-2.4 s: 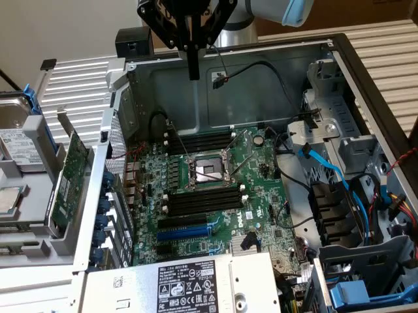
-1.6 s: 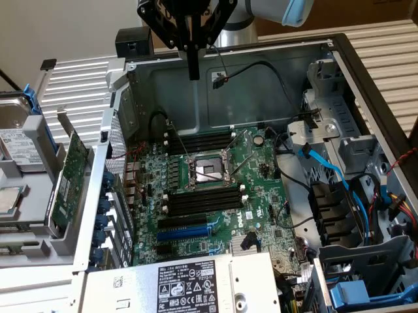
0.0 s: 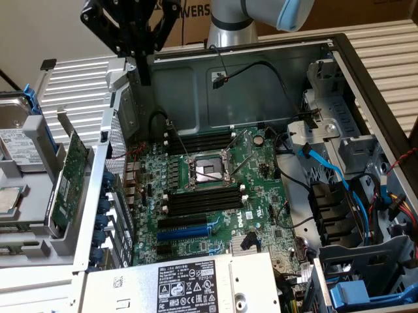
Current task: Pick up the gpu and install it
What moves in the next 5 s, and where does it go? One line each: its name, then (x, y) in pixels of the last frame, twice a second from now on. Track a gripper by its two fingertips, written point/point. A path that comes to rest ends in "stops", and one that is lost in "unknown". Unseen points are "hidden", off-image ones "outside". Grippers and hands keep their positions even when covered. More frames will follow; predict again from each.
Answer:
black two-finger gripper: (144, 85)/(149, 85) (124, 88)/(129, 87) (103, 90)/(109, 90) (84, 93)/(90, 92) (65, 95)/(71, 94) (46, 98)/(52, 97) (38, 103)/(43, 102) (31, 108)/(37, 107) (25, 113)/(31, 113) (22, 117)/(27, 117) (22, 118)/(27, 117)

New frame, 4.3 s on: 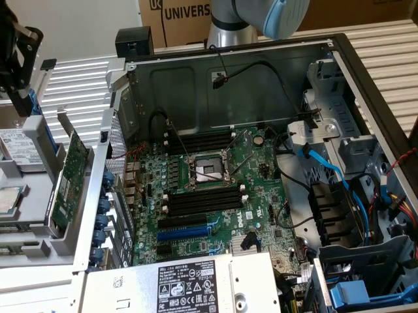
black two-finger gripper: (22, 117)/(27, 116) (22, 118)/(27, 117) (22, 118)/(27, 117) (22, 118)/(27, 117) (17, 119)/(27, 118) (13, 121)/(26, 119) (9, 122)/(25, 120) (6, 125)/(25, 123) (8, 132)/(26, 130) (10, 139)/(28, 137) (12, 146)/(30, 144)

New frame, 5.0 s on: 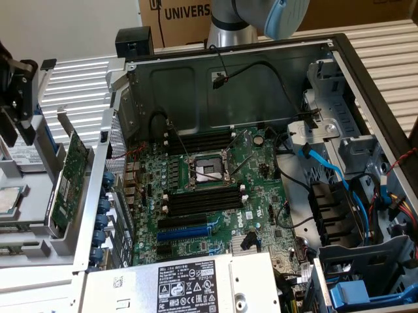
black two-finger gripper: (12, 146)/(30, 144) (15, 154)/(33, 152) (18, 162)/(36, 159) (21, 170)/(39, 167) (24, 176)/(42, 173) (28, 180)/(46, 178) (32, 185)/(49, 182) (35, 190)/(52, 188) (38, 194)/(55, 192) stops

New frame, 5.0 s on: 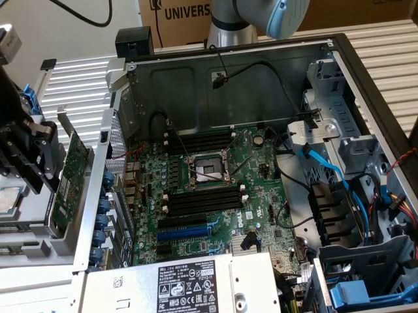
black two-finger gripper: (38, 194)/(55, 192) (37, 195)/(57, 193) (39, 197)/(60, 195) (41, 200)/(62, 198) (43, 202)/(63, 200) (44, 203)/(64, 201) (45, 203)/(65, 202) (46, 203)/(65, 202) (47, 203)/(65, 202) (49, 203)/(65, 202) (51, 203)/(65, 202)

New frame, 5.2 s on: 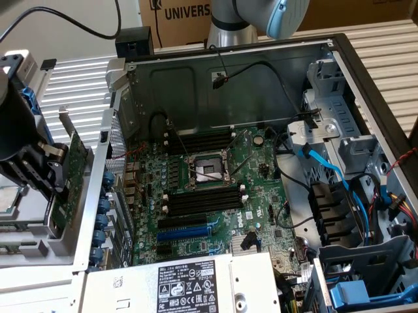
green graphics card: (68, 181) (68, 181) (69, 181) (69, 181) (69, 181) (69, 180) (69, 179) (68, 177) (67, 174) (64, 170) (61, 164)
black two-finger gripper: (52, 203)/(65, 202) (53, 203)/(66, 202) (54, 203)/(65, 202) (55, 203)/(64, 202) (55, 203)/(64, 202) (56, 202)/(64, 201) (55, 201)/(63, 200) (53, 198)/(62, 198) (52, 196)/(60, 195) (49, 191)/(57, 190) (45, 184)/(54, 183)

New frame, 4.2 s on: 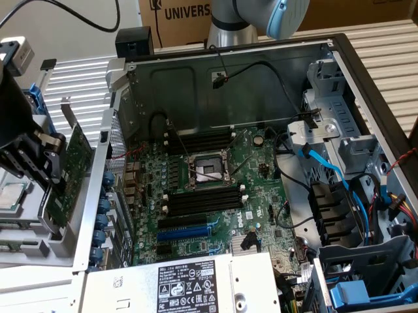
green graphics card: (67, 173) (63, 167) (59, 161) (53, 149) (47, 137) (43, 126) (40, 115) (36, 104) (32, 93) (31, 88) (30, 83)
black two-finger gripper: (51, 195)/(59, 194) (47, 188)/(56, 187) (43, 181)/(52, 181) (36, 169)/(46, 168) (29, 157)/(40, 156) (25, 146)/(36, 145) (21, 135)/(32, 133) (17, 123)/(28, 122) (13, 112)/(24, 111) (11, 106)/(22, 104) (10, 101)/(22, 100)

